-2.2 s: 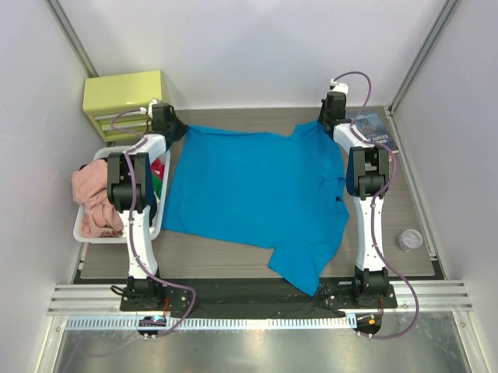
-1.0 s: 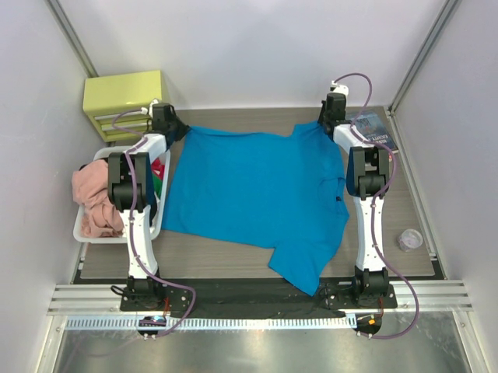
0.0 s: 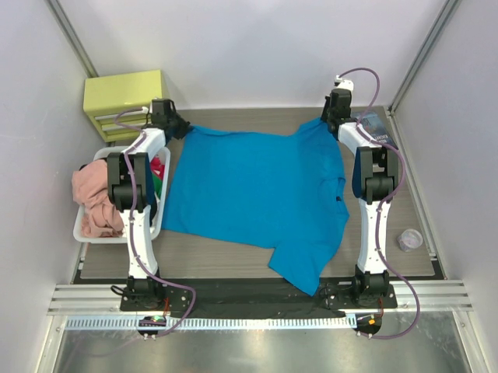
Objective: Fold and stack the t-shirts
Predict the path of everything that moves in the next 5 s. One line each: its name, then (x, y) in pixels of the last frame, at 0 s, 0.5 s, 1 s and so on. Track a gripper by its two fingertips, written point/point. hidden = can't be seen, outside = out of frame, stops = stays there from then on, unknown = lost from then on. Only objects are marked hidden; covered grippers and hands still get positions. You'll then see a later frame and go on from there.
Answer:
robot's left gripper: (192, 128)/(192, 128) (193, 127)/(193, 127) (193, 128)/(193, 128) (187, 135)/(187, 135) (184, 139)/(184, 139) (182, 135)/(182, 135) (180, 135)/(180, 135) (177, 145)/(177, 145) (178, 149)/(178, 149) (178, 152)/(178, 152) (177, 132)/(177, 132)
robot's right gripper: (327, 111)/(327, 111) (326, 112)/(326, 112) (329, 115)/(329, 115) (339, 119)/(339, 119) (342, 127)/(342, 127) (340, 137)/(340, 137) (341, 138)/(341, 138) (342, 146)/(342, 146) (342, 149)/(342, 149) (342, 154)/(342, 154) (341, 131)/(341, 131)

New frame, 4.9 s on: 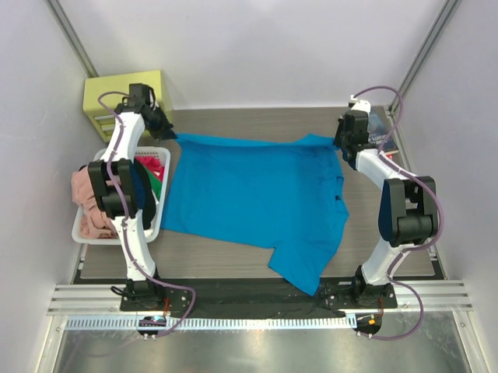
robot's left gripper: (177, 137)/(177, 137) (182, 138)/(182, 138) (181, 136)/(181, 136) (181, 141)/(181, 141) (181, 142)/(181, 142) (181, 132)/(181, 132) (181, 132)/(181, 132) (182, 140)/(182, 140) (182, 145)/(182, 145) (181, 147)/(181, 147) (180, 154)/(180, 154)
robot's right gripper: (342, 135)/(342, 135) (336, 132)/(336, 132) (337, 120)/(337, 120) (339, 129)/(339, 129) (340, 129)/(340, 129) (338, 122)/(338, 122) (336, 118)/(336, 118) (338, 130)/(338, 130) (339, 137)/(339, 137) (340, 141)/(340, 141) (340, 149)/(340, 149)

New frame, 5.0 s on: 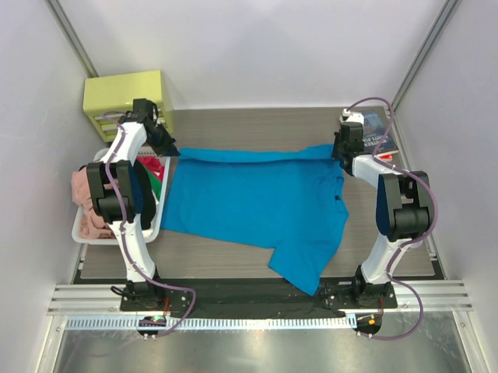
white laundry basket with clothes: (121, 196) (121, 196) (120, 196) (120, 196) (116, 197) (115, 197) (113, 198) stops
robot's left gripper: (180, 154)/(180, 154) (180, 157)/(180, 157) (179, 159)/(179, 159) (180, 161)/(180, 161) (178, 169)/(178, 169) (176, 170)/(176, 170) (177, 175)/(177, 175) (176, 176)/(176, 176) (175, 167)/(175, 167) (175, 171)/(175, 171) (173, 169)/(192, 160)
robot's right gripper: (340, 150)/(340, 150) (340, 154)/(340, 154) (341, 155)/(341, 155) (342, 154)/(342, 154) (341, 163)/(342, 163) (341, 166)/(341, 166) (341, 169)/(341, 169) (341, 172)/(341, 172) (340, 171)/(341, 171) (339, 174)/(339, 174) (328, 169)/(352, 173)

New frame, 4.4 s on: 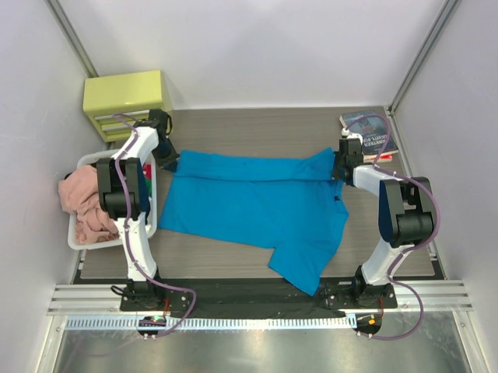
robot's left gripper: (175, 171)/(175, 171) (172, 170)/(190, 162) (190, 163)/(209, 152) (198, 173)/(217, 162) (198, 177)/(217, 167) (199, 177)/(218, 166) (199, 176)/(218, 165) (200, 171)/(219, 161) (197, 162)/(214, 151) (198, 169)/(210, 160) (198, 167)/(207, 156)
robot's right gripper: (339, 174)/(339, 174) (328, 171)/(351, 174) (322, 146)/(344, 153) (306, 164)/(319, 166) (308, 176)/(315, 177) (302, 183)/(308, 184) (296, 159)/(310, 161) (298, 183)/(309, 185) (305, 144)/(319, 149) (314, 167)/(327, 171) (319, 153)/(332, 157)

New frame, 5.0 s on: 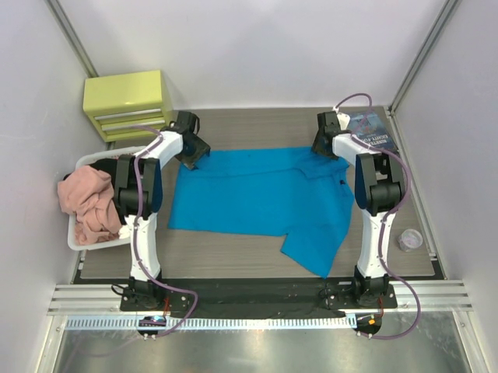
robot's left gripper: (199, 167)/(208, 156) (198, 155)/(212, 144) (259, 165)/(272, 154) (297, 172)/(307, 163) (305, 172)/(314, 163) (309, 172)/(315, 166) (313, 168)/(313, 168) (311, 170)/(311, 170) (310, 165)/(310, 165) (307, 172)/(307, 172) (303, 176)/(303, 176)
robot's right gripper: (319, 151)/(331, 156) (323, 136)/(339, 142) (350, 163)/(363, 170) (342, 155)/(352, 161) (341, 155)/(348, 160) (341, 158)/(346, 161) (343, 159)/(343, 159) (347, 150)/(347, 150) (346, 162)/(346, 162) (344, 167)/(344, 167) (342, 178)/(342, 178)

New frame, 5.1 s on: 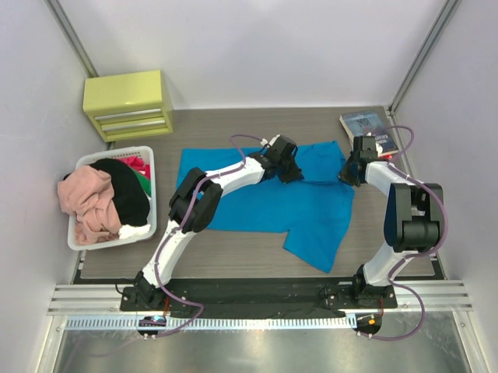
robot's left gripper: (303, 177)/(303, 177) (302, 180)/(302, 180) (284, 165)/(303, 156) (198, 161)/(213, 150) (181, 172)/(193, 163) (180, 175)/(188, 170) (183, 174)/(188, 171) (183, 174)/(183, 174) (181, 172)/(181, 172) (177, 174)/(177, 173) (174, 156)/(193, 149)
robot's right gripper: (342, 180)/(342, 180) (341, 186)/(341, 186) (334, 141)/(352, 151) (301, 152)/(319, 159) (305, 156)/(322, 163) (306, 153)/(323, 160) (306, 154)/(323, 161) (306, 154)/(323, 161) (306, 156)/(324, 163) (307, 160)/(324, 166) (307, 144)/(326, 149)

